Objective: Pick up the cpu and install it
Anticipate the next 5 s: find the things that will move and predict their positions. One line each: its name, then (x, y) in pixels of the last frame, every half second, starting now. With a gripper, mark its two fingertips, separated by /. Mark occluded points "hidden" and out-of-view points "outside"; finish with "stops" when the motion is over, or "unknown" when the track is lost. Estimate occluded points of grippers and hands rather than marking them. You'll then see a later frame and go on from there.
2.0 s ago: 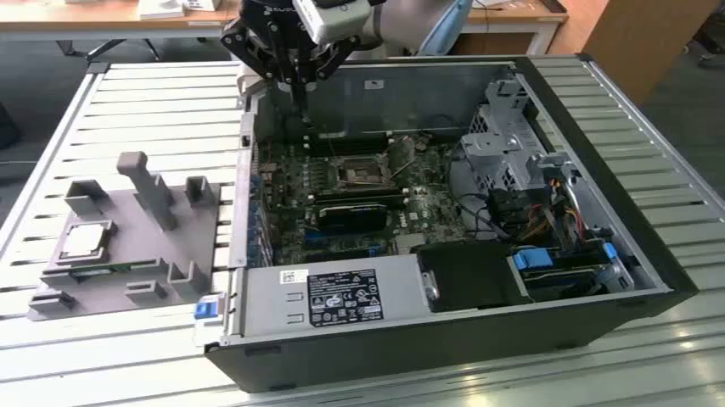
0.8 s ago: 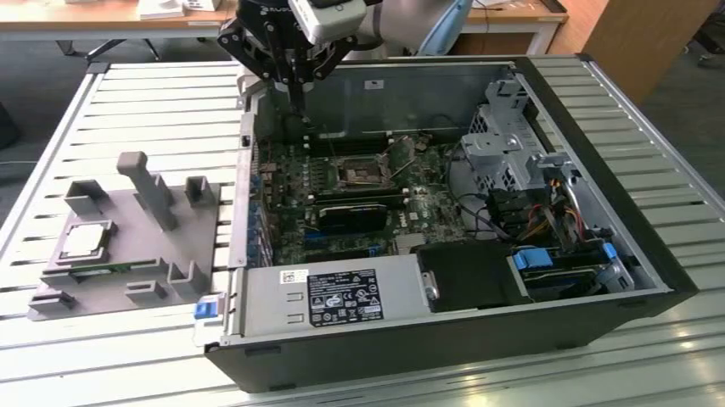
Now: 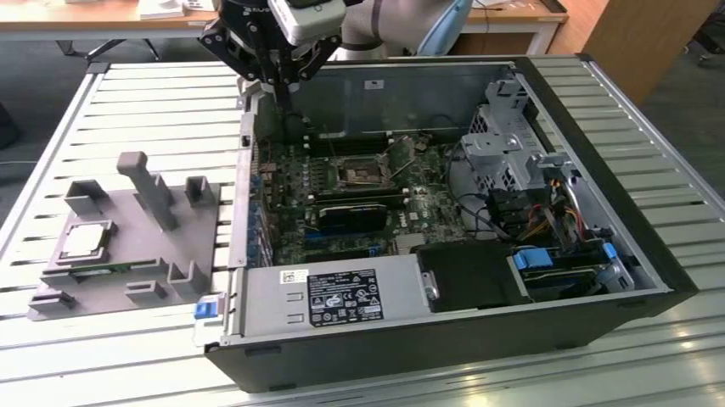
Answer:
gripper: (291, 122)/(290, 122) (287, 122)/(286, 122) (282, 123)/(281, 123) (276, 123)/(276, 123) (272, 123)/(271, 123) (268, 124)/(268, 124) (265, 124)/(264, 124) (262, 124)/(261, 124) (259, 125)/(258, 125) stops

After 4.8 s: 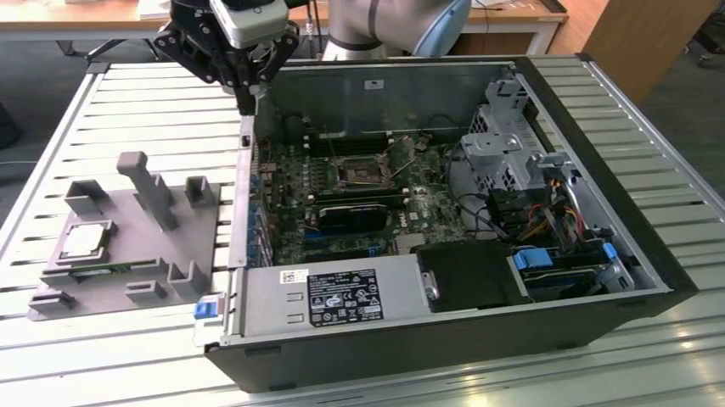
gripper: (254, 125)/(254, 125) (252, 125)/(251, 125) (250, 125)/(249, 125) (248, 126)/(247, 126) (246, 126)/(245, 126) (243, 126)/(243, 126) (240, 126)/(240, 126) (237, 127)/(236, 127) (233, 127)/(233, 127) (230, 127)/(230, 127) (228, 128)/(227, 128)

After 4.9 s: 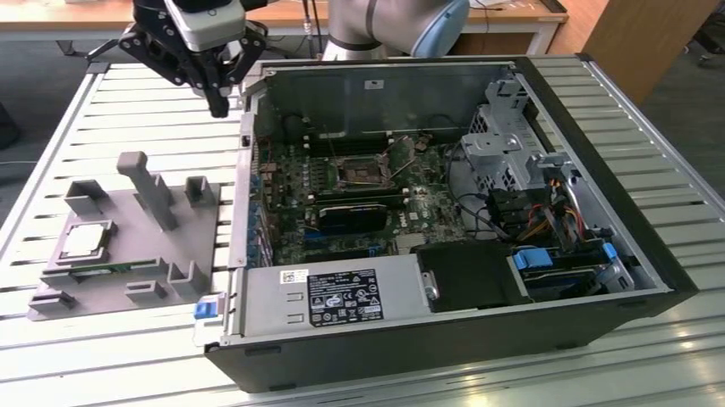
gripper: (228, 128)/(228, 128) (225, 128)/(225, 128) (222, 128)/(222, 128) (220, 128)/(219, 128) (218, 129)/(217, 129) (215, 129)/(215, 129) (213, 129)/(212, 129) (210, 129)/(210, 129) (207, 130)/(207, 130) stops

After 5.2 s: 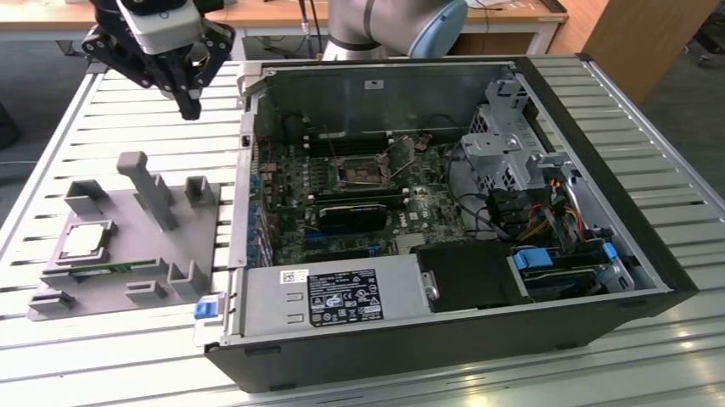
gripper: (201, 130)/(200, 130) (198, 131)/(197, 131) (195, 131)/(195, 131) (192, 131)/(192, 131) (189, 131)/(189, 131) (186, 132)/(186, 132) (183, 132)/(183, 132) (180, 132)/(180, 132) (177, 133)/(177, 133) (175, 133)/(174, 133) (171, 133)/(171, 133)

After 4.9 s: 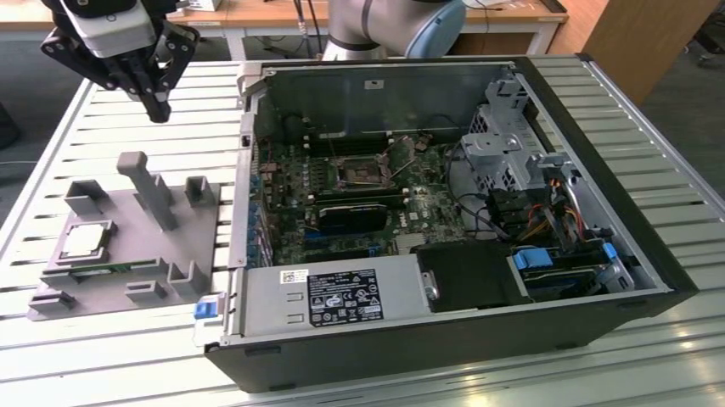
gripper: (172, 133)/(172, 133) (169, 134)/(168, 134) (164, 134)/(164, 134) (161, 134)/(160, 134) (157, 135)/(157, 135) (154, 135)/(153, 135) (150, 136)/(150, 136) (146, 136)/(146, 136) (143, 137)/(142, 137) (139, 137)/(138, 137) (135, 137)/(135, 137)

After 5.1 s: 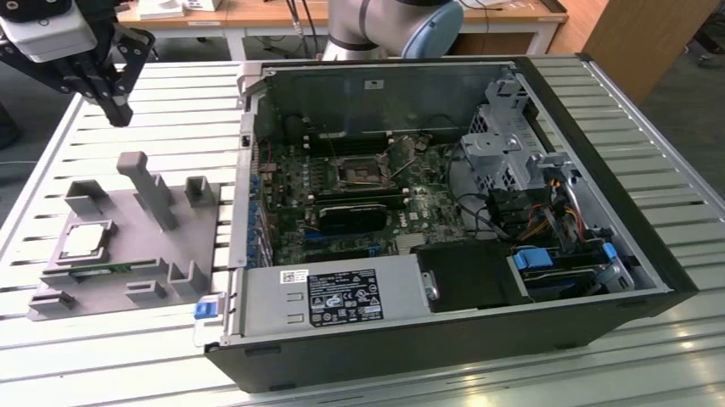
gripper: (135, 137)/(134, 137) (131, 138)/(130, 138) (127, 138)/(127, 138) (120, 139)/(119, 139) (107, 141)/(106, 141) (95, 145)/(94, 145) (75, 146)/(75, 147) (56, 148)/(55, 148) (41, 150)/(40, 150) (26, 151)/(26, 151) (12, 153)/(12, 153)

